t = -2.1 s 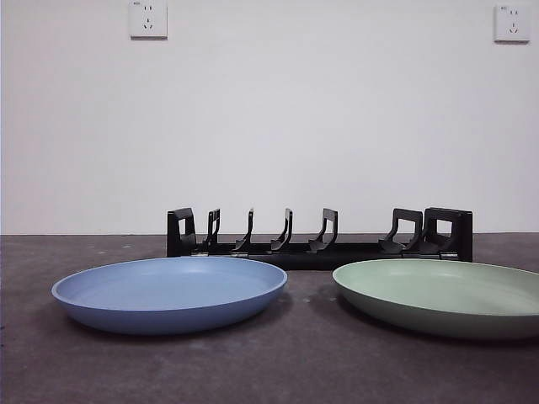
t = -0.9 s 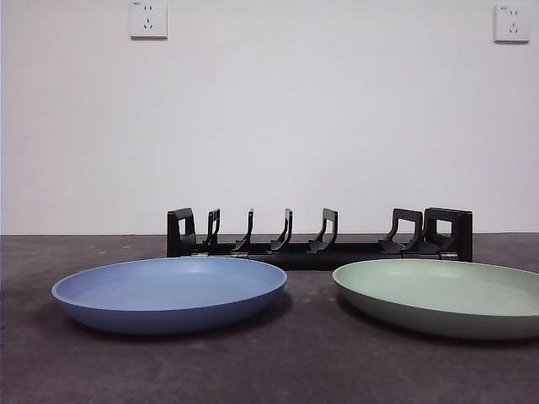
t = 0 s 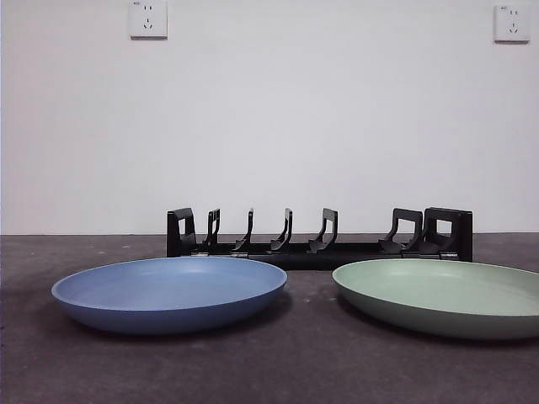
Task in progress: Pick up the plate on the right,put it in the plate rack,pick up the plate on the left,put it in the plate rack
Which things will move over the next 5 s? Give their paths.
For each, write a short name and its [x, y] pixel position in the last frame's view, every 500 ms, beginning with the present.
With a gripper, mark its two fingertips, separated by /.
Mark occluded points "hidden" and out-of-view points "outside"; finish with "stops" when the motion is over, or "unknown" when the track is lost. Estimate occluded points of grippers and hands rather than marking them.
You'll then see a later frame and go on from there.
green plate: [455, 298] [455, 298] [455, 298] [455, 298] [455, 298] [448, 299] [442, 235] [439, 132] [412, 61] [385, 39] [379, 40]
left gripper: outside outside outside outside outside [126, 17]/[139, 0] [156, 36]/[173, 5] [202, 56]/[220, 14] [248, 53]/[252, 3] [268, 72]/[278, 0] [274, 64]/[285, 18]
right gripper: outside [535, 19]/[537, 29] [497, 171]/[537, 181] [489, 248]/[537, 255] [502, 276]/[537, 283] [530, 289]/[537, 293] [522, 223]/[530, 228] [517, 116]/[524, 123] [497, 48]/[503, 57] [468, 28]/[473, 38] [460, 31]/[465, 40]

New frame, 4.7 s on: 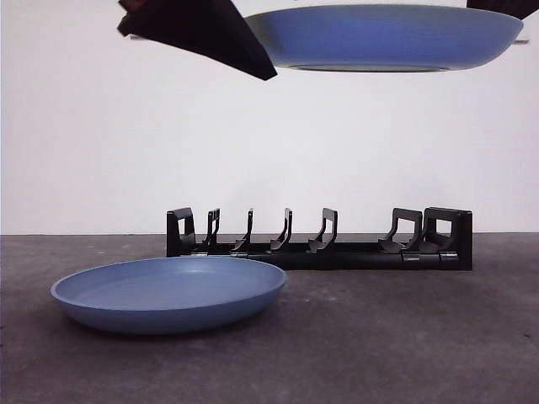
green plate: [382, 37] [378, 42] [373, 40] [341, 40] [327, 50] [277, 61] [244, 123] [240, 169] [241, 189] [242, 193] [243, 194]
left gripper: [272, 77]/[288, 0] [275, 56]/[284, 30] [281, 59]/[286, 39] [276, 65]/[278, 45] [313, 46]/[310, 36] [289, 31]/[283, 25] [259, 91]/[253, 85] [256, 141]/[250, 135] [255, 161]/[250, 155] [245, 142]/[259, 134] [189, 44]/[215, 27]
right gripper: [465, 27]/[470, 37] [457, 33]/[462, 42] [451, 20]/[458, 44] [437, 3]/[445, 54] outside outside outside outside outside outside outside

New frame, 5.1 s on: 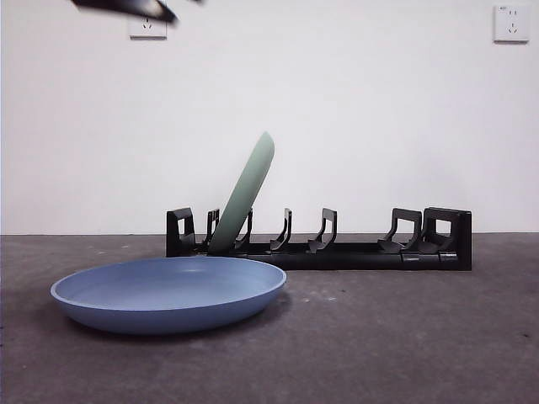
blue plate: [169, 295] [169, 295] [169, 295] [162, 297] [216, 161] [264, 50] [275, 39] [280, 61] [331, 11] [340, 49] [326, 113]
left gripper: [175, 20]/[203, 1] outside outside outside outside [154, 87]/[202, 21] [185, 76]/[211, 28] [196, 74]/[211, 49] [335, 13]/[327, 9] [360, 27]/[347, 24] [345, 107]/[334, 103]
right gripper: outside [282, 160]/[333, 185] [253, 248]/[306, 264] [259, 281]/[274, 285] [316, 156]/[323, 159] [360, 49]/[367, 56] [361, 26]/[375, 60] [361, 5]/[388, 52] outside outside outside

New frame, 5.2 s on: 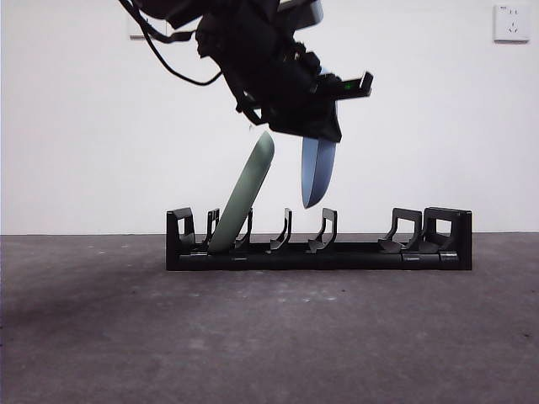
blue plate: [320, 137] [318, 177] [316, 190] [325, 194] stops
left gripper: [339, 140]/[328, 135] [337, 181]/[326, 176] [338, 195]/[324, 190] [350, 199]/[330, 196] [352, 149]/[318, 150] [339, 92]/[299, 99] outside outside outside outside outside

